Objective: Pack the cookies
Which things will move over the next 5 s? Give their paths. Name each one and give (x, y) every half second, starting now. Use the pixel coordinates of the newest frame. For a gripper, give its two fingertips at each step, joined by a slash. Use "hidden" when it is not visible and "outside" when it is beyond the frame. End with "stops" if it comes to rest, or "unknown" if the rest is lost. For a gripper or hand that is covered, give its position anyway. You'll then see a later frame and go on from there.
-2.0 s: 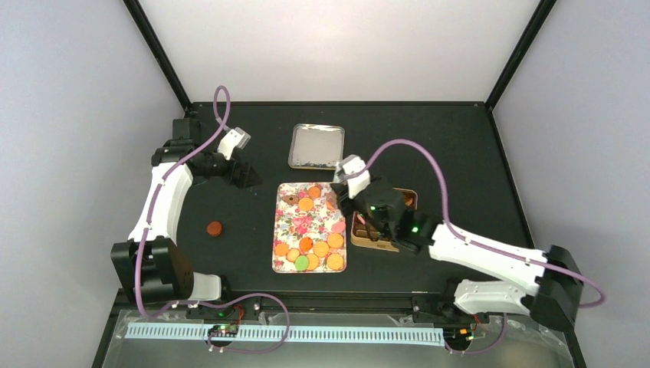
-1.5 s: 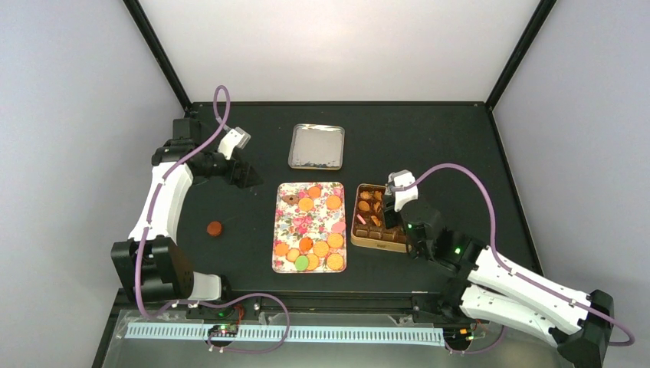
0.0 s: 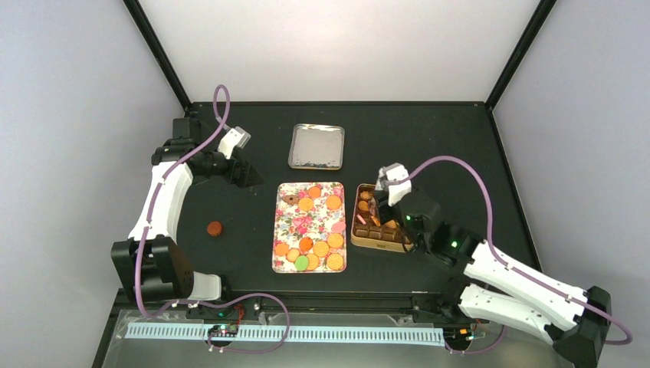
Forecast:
metal tongs: (377, 197) (306, 201) (298, 213) (298, 216) (307, 206) (308, 207) (311, 210) (339, 203) (368, 195) (390, 192) (397, 196)
dark orange cookie: (306, 244) (306, 244) (306, 244) (307, 242) (315, 234) (315, 234) hidden hidden hidden (384, 205) (387, 207)
right gripper: (374, 200)/(383, 199) (303, 210)/(310, 204) (295, 222)/(303, 216) (296, 223)/(303, 218) (304, 212)/(311, 207) (304, 213)/(312, 208) (307, 216)/(314, 211) (336, 208)/(344, 206) (367, 199)/(375, 199) (389, 196)/(397, 198) (394, 200)/(402, 202)

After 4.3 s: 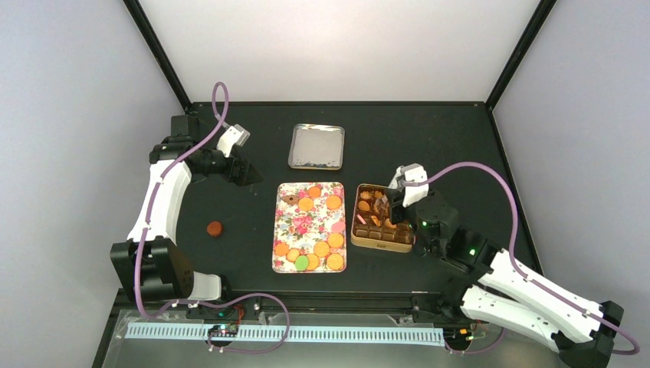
metal tongs: (388, 191) (394, 195) (401, 198) (399, 203) (357, 212) (315, 221) (290, 230) (291, 237) (294, 233) (314, 213) (340, 198)
green cookie: (302, 262) (302, 262) (302, 262) (302, 262) (302, 262) (302, 262) (302, 263) (301, 263) (304, 257) (319, 234) (341, 219)
right gripper: (387, 195)/(395, 197) (392, 199)/(400, 200) (397, 202)/(406, 204) (394, 207)/(403, 208) (353, 218)/(361, 216) (312, 229)/(320, 224) (287, 239)/(295, 233) (289, 245)/(296, 240) (292, 241)/(299, 236) (311, 219)/(319, 215) (336, 204)/(344, 201)

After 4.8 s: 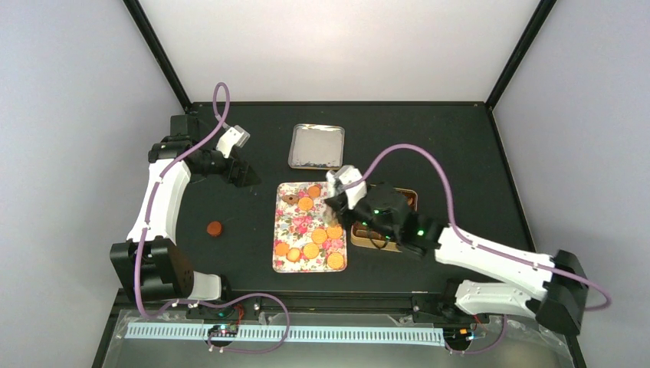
metal tongs: (331, 197) (349, 200) (359, 201) (360, 201) (361, 201) (360, 202) (358, 201) (356, 197) (335, 198) (293, 213) (277, 225)
green cookie: (331, 217) (351, 222) (364, 225) (364, 228) (363, 229) (362, 230) (360, 231) (360, 232) (360, 232) hidden hidden
right gripper: (327, 202)/(335, 199) (347, 205)/(354, 203) (357, 207)/(365, 205) (357, 207)/(365, 205) (358, 207)/(366, 205) (357, 208)/(365, 206) (355, 207)/(363, 205) (353, 202)/(363, 201) (332, 206)/(341, 202) (292, 223)/(299, 217) (277, 235)/(284, 229)

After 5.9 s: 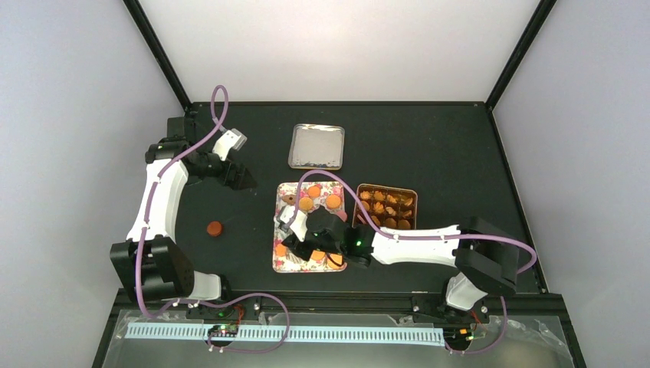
metal tongs: (284, 231) (303, 219) (346, 197) (373, 204) (376, 204) (348, 201) (306, 203) (280, 212) (271, 218) (271, 221) (295, 208)
orange swirl cookie: (294, 250) (309, 238) (346, 216) (372, 226) (373, 232) hidden hidden hidden hidden hidden hidden
right gripper: (284, 240)/(290, 235) (300, 228)/(308, 224) (341, 203)/(349, 201) (369, 211)/(377, 210) (371, 210)/(380, 210) (344, 209)/(353, 207) (303, 212)/(311, 207) (278, 222)/(286, 217) (271, 229)/(278, 223) (271, 232)/(277, 226) (294, 218)/(301, 212)

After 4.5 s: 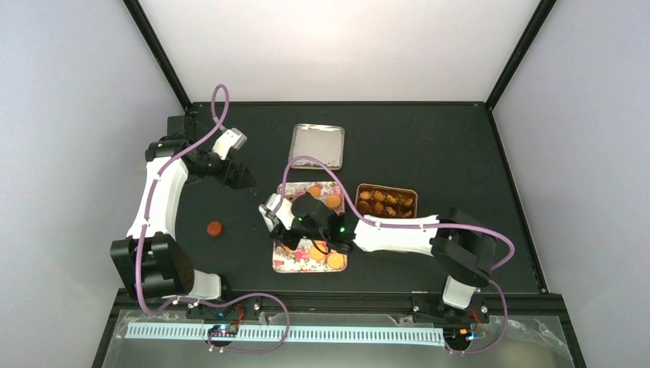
metal tongs: (271, 222) (293, 209) (317, 189) (328, 161) (326, 158) (326, 159) (325, 162) (325, 167) (329, 172) stops
round orange cookie: (284, 245) hidden hidden (336, 189) (334, 187) (335, 188) stops
right gripper: (271, 233)/(277, 227) (292, 219)/(299, 213) (314, 198)/(321, 193) (323, 168)/(332, 165) (321, 165)/(330, 162) (321, 167)/(330, 164) (321, 169)/(329, 166) (321, 173)/(330, 170) (325, 177)/(333, 175) (325, 177)/(333, 175) (330, 174)/(337, 172)

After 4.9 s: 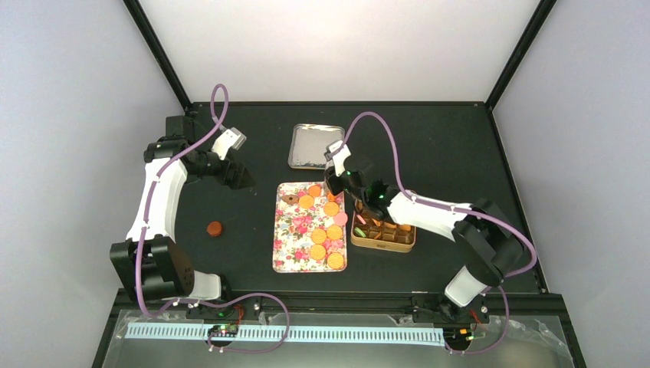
metal tongs: (329, 172) (348, 162) (386, 185) (390, 197) (391, 202) (383, 198) (357, 176) (311, 163) (298, 160) (305, 166) (283, 183)
round orange cookie: (334, 195) (343, 182) (381, 208) (387, 225) (391, 233) (388, 236) stops
right gripper: (326, 176)/(333, 174) (344, 165)/(351, 167) (382, 188)/(390, 190) (386, 199)/(394, 200) (387, 204)/(395, 205) (379, 198)/(388, 199) (354, 177)/(363, 177) (308, 167)/(317, 163) (295, 164)/(303, 159) (301, 171)/(309, 167) (305, 173)/(313, 169)

